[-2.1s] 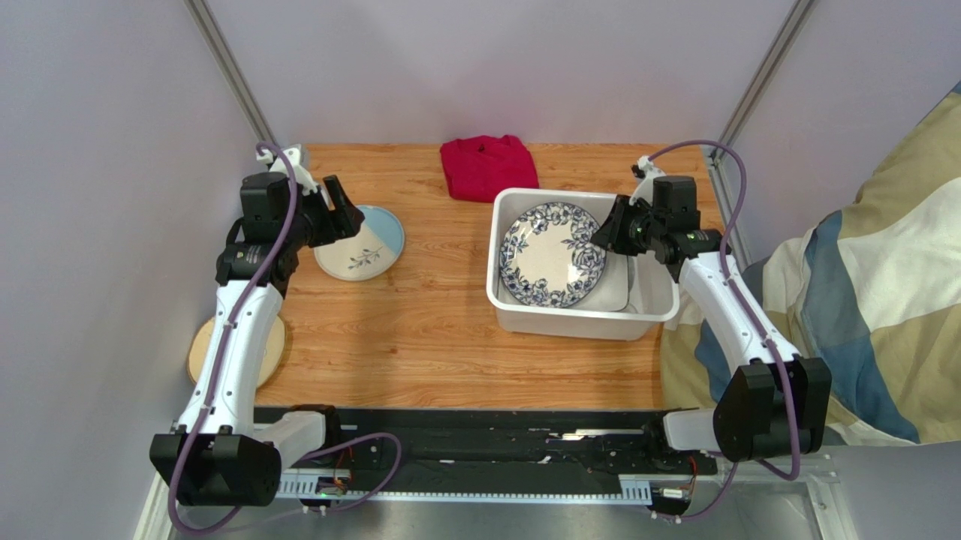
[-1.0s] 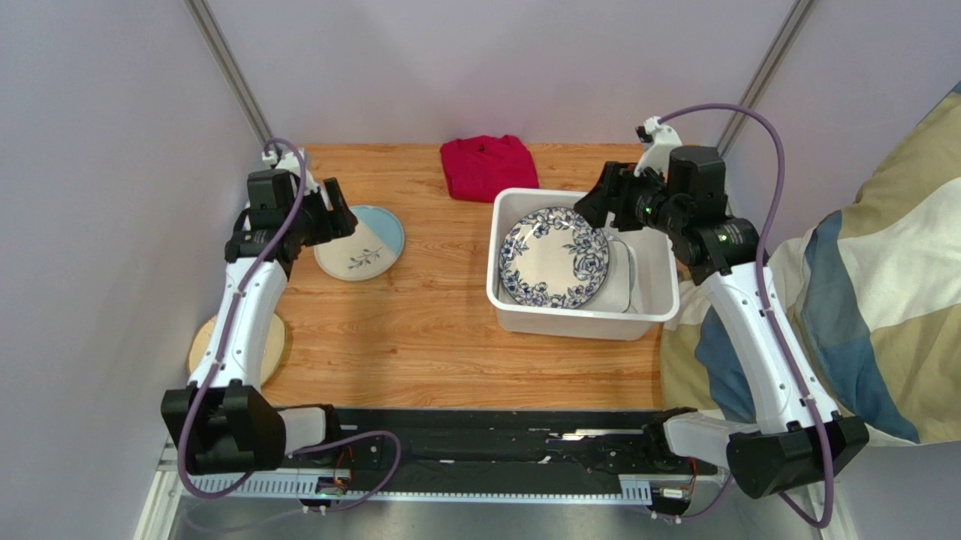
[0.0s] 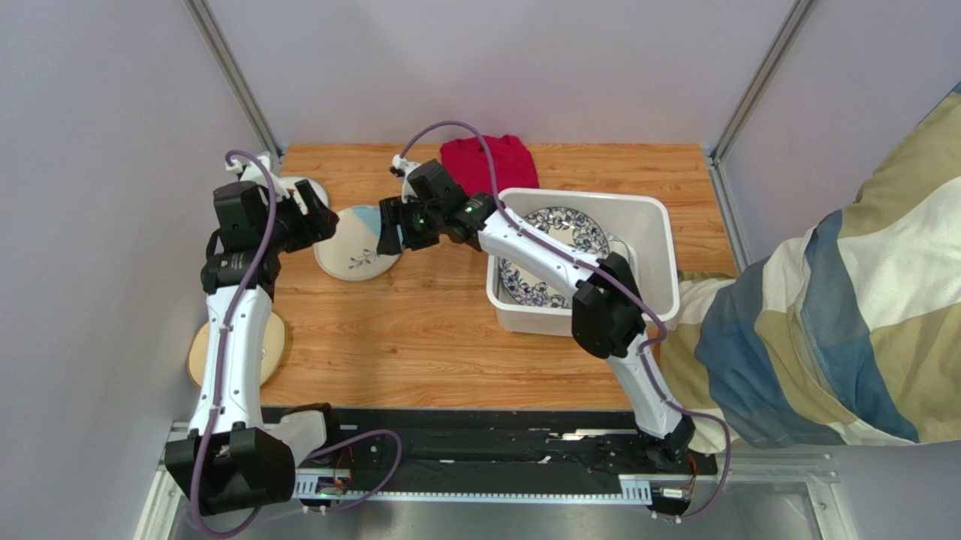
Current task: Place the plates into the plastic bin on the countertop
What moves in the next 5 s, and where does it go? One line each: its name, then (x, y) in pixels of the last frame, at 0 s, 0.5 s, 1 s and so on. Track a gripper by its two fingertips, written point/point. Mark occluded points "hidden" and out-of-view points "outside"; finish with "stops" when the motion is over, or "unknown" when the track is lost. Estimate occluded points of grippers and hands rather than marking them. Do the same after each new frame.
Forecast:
cream and light blue plate: (359, 243) (359, 243) (359, 243) (360, 245) (365, 250) (402, 266) (417, 280) (410, 283) (412, 283) (422, 280) (423, 279)
left gripper: (339, 219)/(305, 180) (343, 225)/(311, 185) (349, 224)/(312, 184) (352, 222)/(312, 183) (353, 221)/(312, 182) (351, 222)/(312, 183) (364, 253)/(335, 210) (372, 281)/(349, 237) (375, 288)/(358, 255) (378, 291)/(371, 280) (378, 289)/(372, 281)
right gripper: (378, 252)/(404, 249) (392, 258)/(405, 258) (393, 250)/(403, 254) (394, 247)/(402, 254) (398, 246)/(405, 256) (433, 265)/(440, 272) (453, 274)/(460, 280) (450, 274)/(459, 278) (446, 273)/(458, 275) (446, 273)/(464, 273) (451, 267)/(470, 267)

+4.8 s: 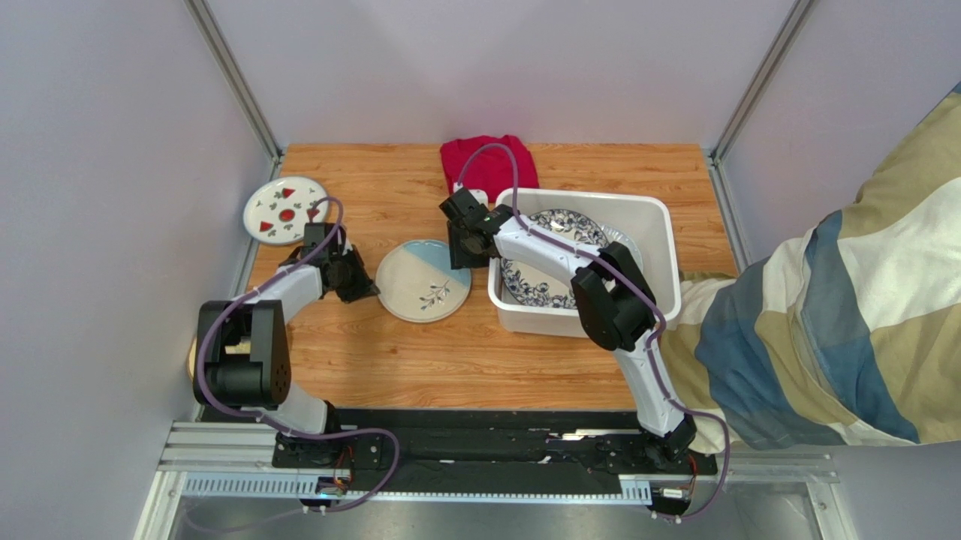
cream and light blue plate: (423, 280) (422, 276) (423, 280) (423, 280) (422, 281) (412, 282) (396, 283) (394, 283) (400, 283) stops
left gripper: (378, 291)/(372, 282) (377, 284)/(372, 278) (379, 282)/(372, 274) (383, 283)/(368, 261) (386, 280)/(359, 236) (387, 278)/(358, 234) (382, 282)/(353, 239) (370, 292)/(348, 254) (365, 304)/(362, 292) stops
right gripper: (452, 267)/(470, 267) (447, 267)/(468, 267) (448, 276)/(471, 272) (449, 270)/(470, 266) (454, 269)/(470, 266) (452, 265)/(458, 267) (435, 262)/(439, 265) (431, 259)/(435, 264) (432, 257)/(437, 261) (441, 259)/(448, 261) (440, 263)/(454, 264)

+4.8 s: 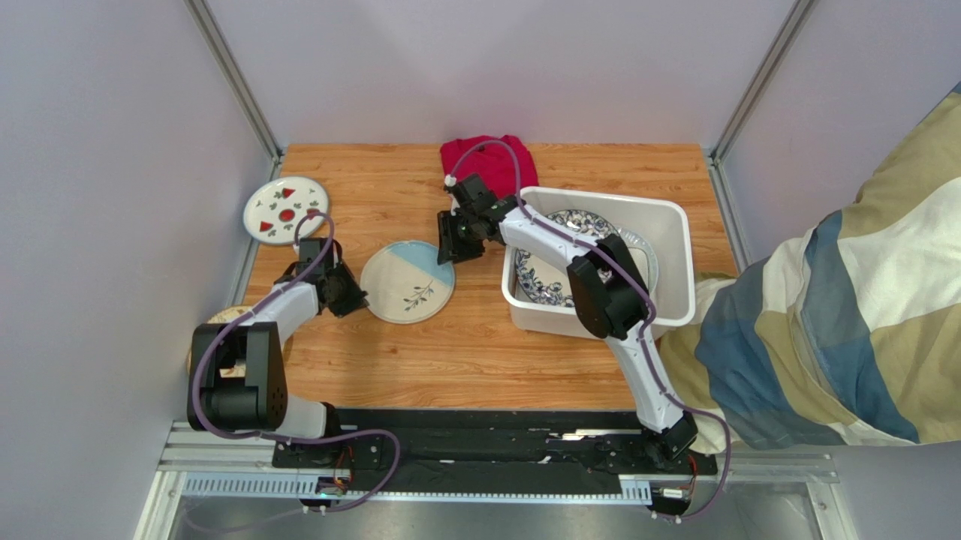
white watermelon plate: (287, 210) (287, 210) (287, 210) (287, 210) (287, 210) (287, 210) (288, 208) (304, 198) (317, 202) stops
left gripper: (369, 305)/(365, 293) (369, 300)/(366, 291) (364, 272)/(344, 238) (344, 251)/(314, 209) (309, 259)/(306, 207) (295, 264)/(308, 208) (298, 253)/(301, 205) (297, 237)/(296, 214) (308, 233)/(308, 219) (314, 242)/(315, 221) (314, 244)/(315, 220)
right gripper: (437, 262)/(453, 262) (447, 264)/(455, 267) (454, 272)/(463, 272) (446, 260)/(465, 256) (444, 246)/(472, 246) (456, 237)/(487, 240) (468, 225)/(502, 228) (467, 228)/(502, 231) (468, 235)/(502, 236) (464, 242)/(497, 242) (459, 245)/(493, 245)

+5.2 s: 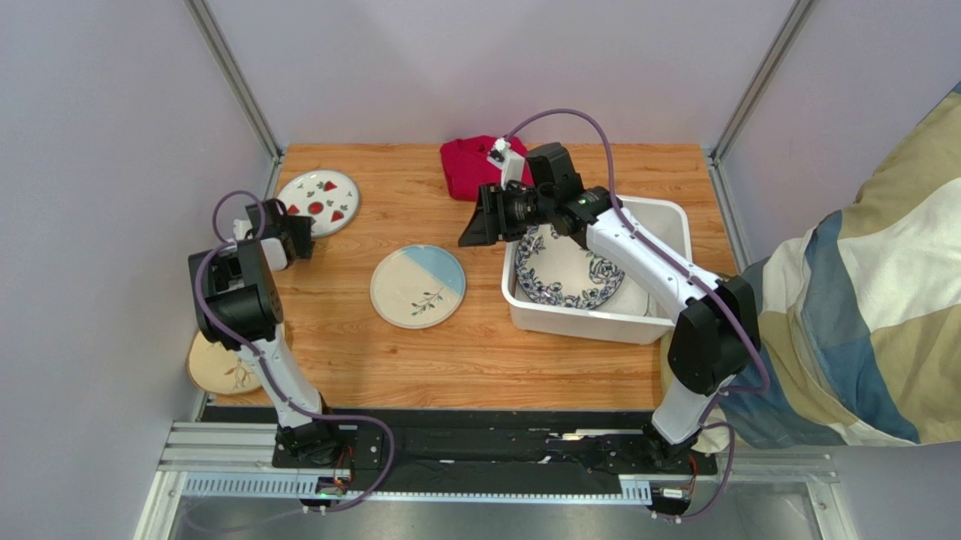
white watermelon plate: (317, 204) (317, 198) (333, 208) (347, 219) (359, 228) (367, 231) (372, 232) (373, 229) (423, 202) (532, 169) (581, 243)
left gripper: (312, 240)/(314, 219) (315, 234)/(312, 223) (322, 241)/(319, 232) (331, 251)/(330, 243) (339, 261)/(340, 254) (345, 267)/(347, 258) (349, 269)/(350, 260) (350, 267)/(341, 257) (351, 234)/(289, 212) (346, 219)/(292, 190) (350, 230)/(309, 195)
right gripper: (458, 245)/(493, 245) (455, 236)/(490, 237) (454, 235)/(490, 236) (447, 234)/(483, 233) (424, 229)/(455, 231) (413, 227)/(440, 230) (405, 218)/(429, 223) (405, 212)/(411, 218) (458, 189)/(464, 195) (571, 163)/(577, 170) (615, 236)/(621, 244)

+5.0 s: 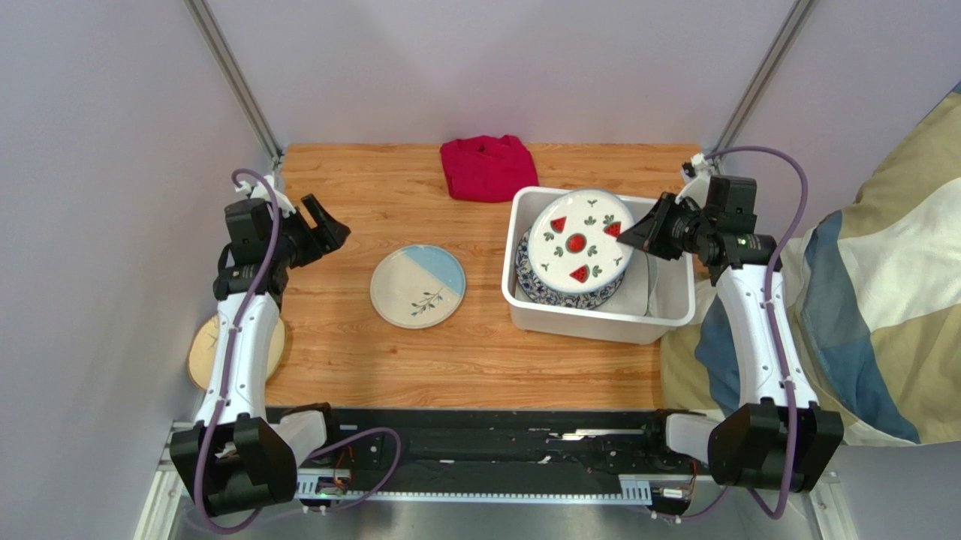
white watermelon plate: (581, 241) (573, 260) stops
tan bird plate: (237, 349) (237, 349) (237, 349) (237, 349) (237, 349) (237, 349) (237, 349) (234, 352) (256, 335) (293, 316) (327, 304)
left gripper: (350, 229)/(309, 195) (350, 233)/(311, 197) (349, 247)/(318, 206) (336, 265)/(318, 213) (294, 283)/(278, 246) (303, 296)/(279, 298) (305, 313)/(284, 323) (301, 308)/(285, 321) (303, 299)/(285, 309) (318, 296)/(304, 297) (340, 300)/(328, 300)
right gripper: (616, 235)/(622, 243) (606, 252)/(613, 260) (592, 256)/(620, 266) (603, 240)/(640, 252) (598, 215)/(637, 227) (593, 200)/(627, 221) (593, 195)/(628, 219) (593, 194)/(629, 218) (588, 195)/(623, 219) (541, 208)/(575, 227) (453, 226)/(487, 237)

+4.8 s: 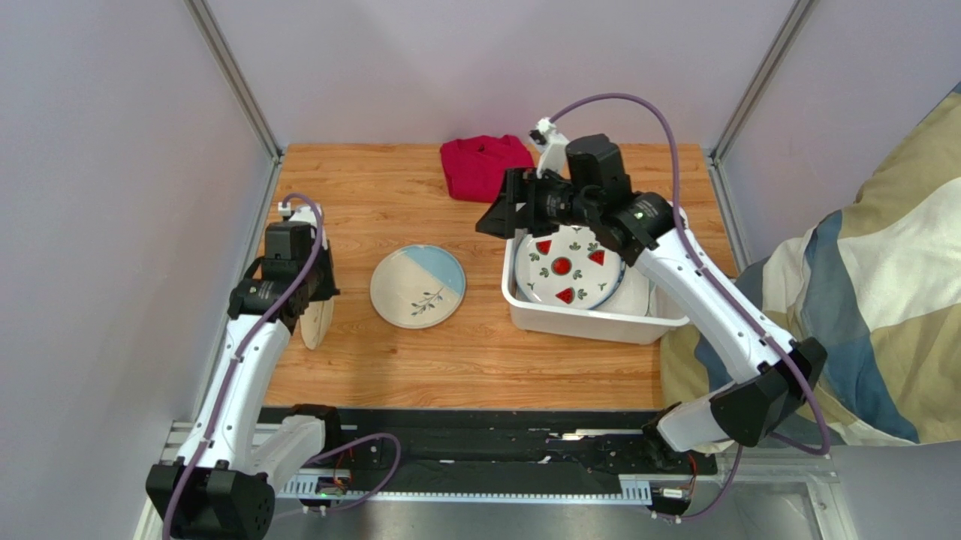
tan bird plate: (317, 306) (348, 301) (360, 299) (363, 300) (362, 304) (360, 305) (366, 297) (406, 248) (539, 192) (586, 224) (570, 254)
left gripper: (330, 299)/(318, 299) (359, 304)/(349, 304) (369, 307)/(359, 305) (372, 309)/(362, 306) (374, 311)/(364, 308) (376, 310)/(372, 296) (375, 286)/(368, 261) (361, 235)/(335, 216) (358, 219)/(331, 194) (363, 221)/(337, 193) (364, 224)/(340, 194)
right gripper: (476, 226)/(509, 239) (406, 226)/(441, 235) (373, 250)/(406, 261) (365, 267)/(393, 280) (369, 276)/(389, 288) (377, 288)/(388, 298) (392, 291)/(398, 297) (433, 247)/(439, 253) (566, 203)/(573, 210) (613, 235)/(619, 242) (596, 262)/(603, 267)

